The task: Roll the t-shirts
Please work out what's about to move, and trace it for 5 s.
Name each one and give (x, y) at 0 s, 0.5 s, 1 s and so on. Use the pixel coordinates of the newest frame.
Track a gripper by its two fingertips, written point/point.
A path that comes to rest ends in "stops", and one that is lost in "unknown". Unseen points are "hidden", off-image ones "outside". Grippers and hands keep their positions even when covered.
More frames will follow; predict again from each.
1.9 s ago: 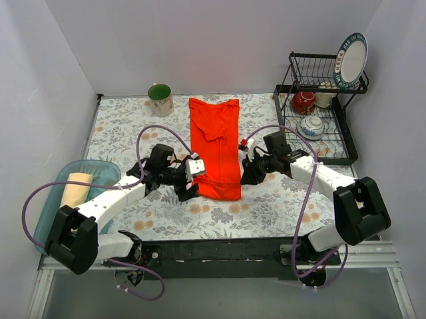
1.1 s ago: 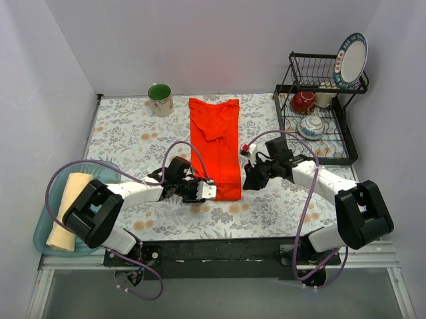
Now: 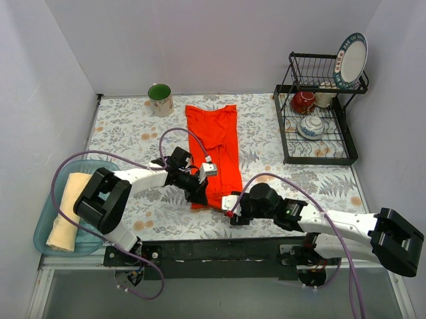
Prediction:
robot's left gripper: (208, 204)/(208, 205) (210, 198)/(210, 199) (208, 200)/(209, 201) (198, 196)/(200, 206) (199, 196)/(202, 215) (201, 201)/(201, 215) (202, 206)/(202, 208) (205, 208)/(205, 209) (202, 205)/(202, 206) (199, 196)/(199, 199) (187, 184)/(189, 194)
robot's right gripper: (229, 215)/(230, 200) (230, 215)/(231, 198) (229, 210)/(230, 195) (227, 200)/(227, 200) (228, 202)/(228, 202) (228, 201)/(228, 201) (229, 200)/(229, 200) (237, 202)/(237, 202) (237, 203)/(237, 203) (239, 195)/(239, 195) (236, 195)/(236, 195)

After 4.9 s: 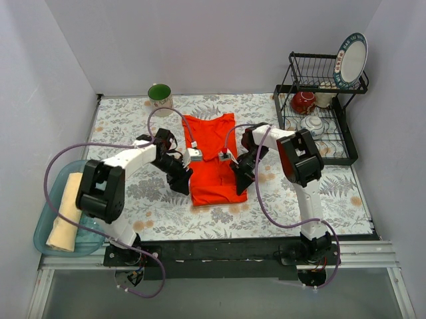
red t-shirt: (214, 161) (213, 162) (213, 162) (213, 162) (212, 164) (210, 165) (210, 164) (210, 164) (210, 164) (211, 166) (212, 176)
robot's left gripper: (188, 186)/(189, 194) (205, 195)/(204, 212) (203, 199)/(202, 214) (206, 200)/(206, 205) (206, 207)/(206, 209) (202, 204)/(202, 205) (201, 200)/(201, 201) (195, 193)/(197, 209) (200, 201)/(200, 208) (203, 202)/(203, 204) (201, 214)/(201, 215)
robot's right gripper: (237, 194)/(237, 194) (233, 198)/(233, 198) (233, 199)/(233, 199) (236, 195)/(235, 192) (238, 205)/(236, 191) (227, 211)/(224, 196) (226, 207)/(225, 194) (225, 200)/(225, 200) (225, 202)/(225, 202) (230, 199)/(230, 199) (234, 211)/(234, 211)

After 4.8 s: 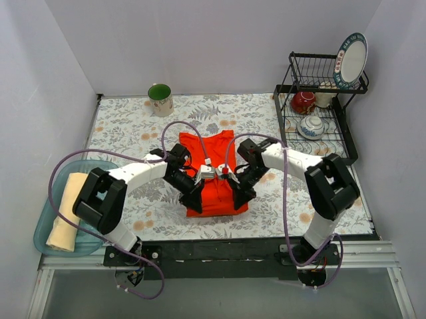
red t-shirt: (212, 175) (212, 177) (211, 177) (211, 176) (211, 175) (211, 175) (212, 180) (211, 182) (211, 181) (210, 181) (212, 184)
robot's left gripper: (202, 212)/(202, 213) (199, 212)/(200, 213) (194, 205)/(195, 208) (201, 199)/(200, 216) (203, 207)/(202, 222) (205, 212)/(205, 214) (207, 220)/(206, 223) (208, 220)/(208, 221) (209, 216)/(209, 218) (207, 216)/(207, 217) (203, 214)/(203, 215)
robot's right gripper: (234, 208)/(234, 208) (231, 208)/(231, 208) (231, 207)/(231, 207) (230, 206)/(230, 206) (230, 206)/(230, 206) (231, 203)/(231, 203) (255, 172)/(257, 154) (241, 220)/(237, 198) (237, 225)/(232, 207) (231, 211)/(231, 210) (233, 215)/(232, 214)

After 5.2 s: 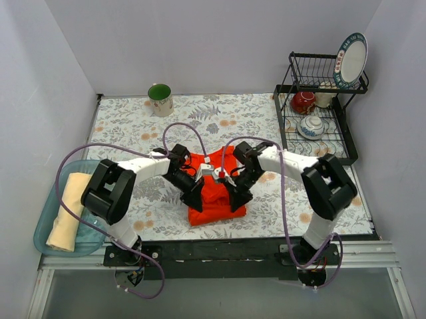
red t-shirt: (214, 187) (212, 185) (212, 184) (212, 181) (212, 181) (212, 182) (210, 183) (210, 186) (209, 187) (209, 192) (209, 196)
robot's left gripper: (202, 210)/(202, 211) (199, 203)/(199, 204) (199, 203)/(199, 205) (210, 184)/(211, 198) (205, 200)/(205, 214) (206, 209)/(206, 211) (206, 211)/(206, 213) (207, 208)/(207, 210) (204, 208)/(204, 210) (199, 207)/(199, 209) (196, 211)/(196, 212)
robot's right gripper: (231, 211)/(231, 210) (227, 205)/(226, 205) (228, 202)/(228, 202) (229, 200)/(229, 200) (229, 200)/(229, 199) (228, 199)/(228, 199) (251, 179)/(253, 158) (236, 216)/(230, 196) (229, 205)/(229, 204) (230, 210)/(230, 210) (228, 212)/(228, 212)

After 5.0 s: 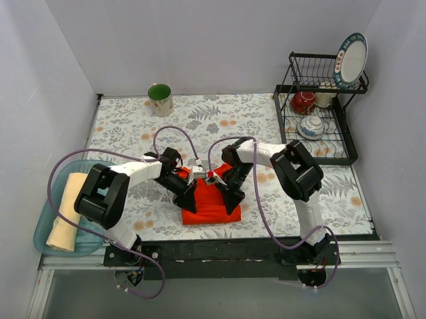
robot's left gripper: (196, 211)/(196, 213) (192, 206)/(193, 210) (201, 204)/(200, 217) (202, 207)/(202, 220) (202, 210)/(202, 218) (204, 213)/(204, 215) (202, 215)/(202, 216) (201, 216)/(202, 218) (200, 207)/(200, 209) (196, 211)/(196, 212) (191, 200)/(193, 203)
robot's right gripper: (228, 213)/(228, 213) (226, 209)/(226, 209) (226, 209)/(226, 209) (226, 209)/(226, 209) (226, 209)/(226, 209) (239, 184)/(240, 173) (236, 218)/(230, 195) (227, 216)/(223, 201) (227, 201)/(227, 201) (224, 209)/(224, 209) (225, 205)/(225, 205)

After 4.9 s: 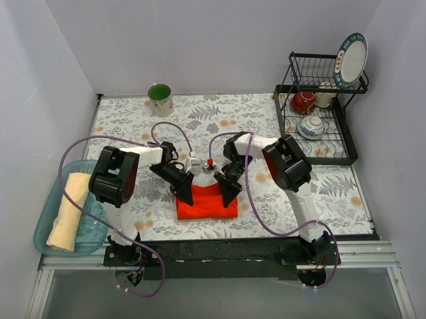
red t-shirt: (207, 202) (212, 198) (213, 198) (215, 197) (218, 201) (214, 204) (213, 203) (214, 205) (214, 202) stops
robot's left gripper: (191, 203)/(193, 205) (196, 186)/(198, 200) (201, 197)/(201, 214) (206, 203)/(205, 206) (208, 212)/(208, 215) (208, 210)/(208, 212) (207, 208)/(207, 210) (202, 184)/(206, 192) (212, 168)/(217, 188) (221, 192)/(219, 217) (221, 191)/(219, 215)
robot's right gripper: (224, 206)/(224, 205) (229, 203)/(229, 203) (229, 203)/(229, 203) (229, 202)/(230, 202) (251, 191)/(255, 175) (237, 219)/(233, 196) (233, 207)/(232, 206) (235, 210)/(234, 208) (232, 206)/(232, 206) stops

